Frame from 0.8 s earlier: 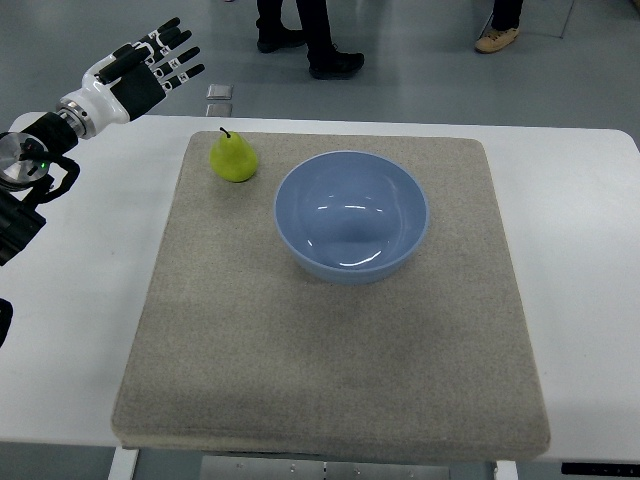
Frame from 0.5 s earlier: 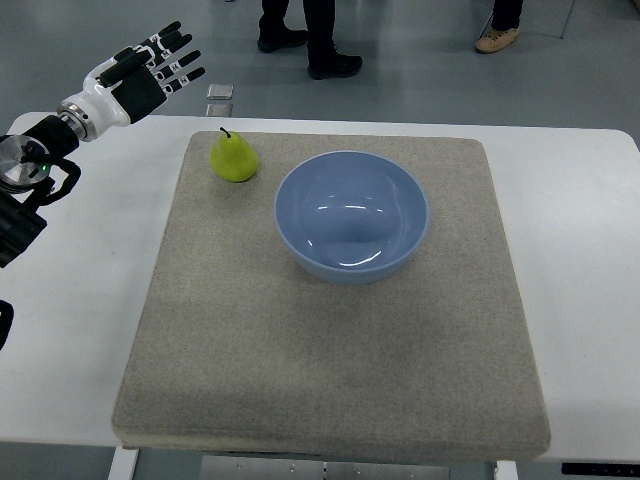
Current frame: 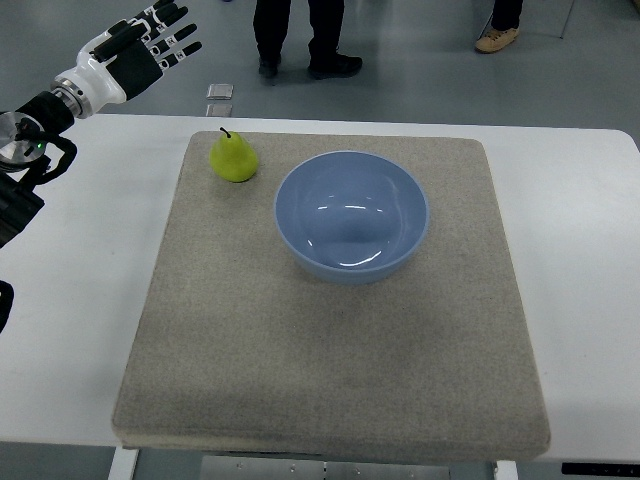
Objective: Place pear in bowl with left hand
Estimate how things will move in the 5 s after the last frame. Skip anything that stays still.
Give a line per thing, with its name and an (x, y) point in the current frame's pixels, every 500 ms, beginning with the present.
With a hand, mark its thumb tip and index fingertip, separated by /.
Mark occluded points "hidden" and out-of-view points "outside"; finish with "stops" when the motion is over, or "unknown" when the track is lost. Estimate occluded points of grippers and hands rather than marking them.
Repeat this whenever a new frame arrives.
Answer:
green pear: (234, 158) (234, 158) (234, 158) (234, 158) (234, 158) (234, 158) (234, 160) (234, 159) (236, 146) (252, 116) (288, 141)
black and white robot hand: (145, 28)/(173, 0) (195, 45)/(196, 12) (227, 97)/(232, 41) (228, 145)/(251, 77) (222, 163)/(254, 101) (226, 173)/(257, 110) (227, 187)/(258, 127) (232, 188)/(257, 140) (239, 175)/(260, 137) (252, 152)/(282, 108) (281, 179)/(322, 138)

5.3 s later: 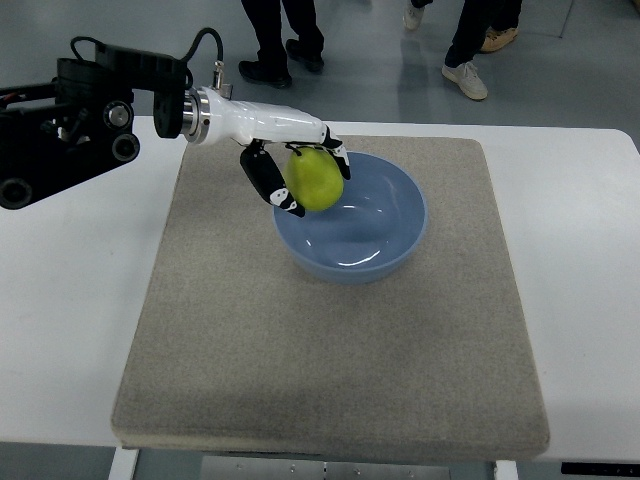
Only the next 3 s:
green pear: (314, 179) (344, 208) (368, 227) (331, 229) stops
black and white robot hand: (303, 214)/(348, 178) (323, 229)/(374, 187) (319, 185)/(376, 110) (295, 85)/(311, 3) (244, 77)/(270, 17) (193, 69)/(229, 30) (153, 63)/(196, 41)

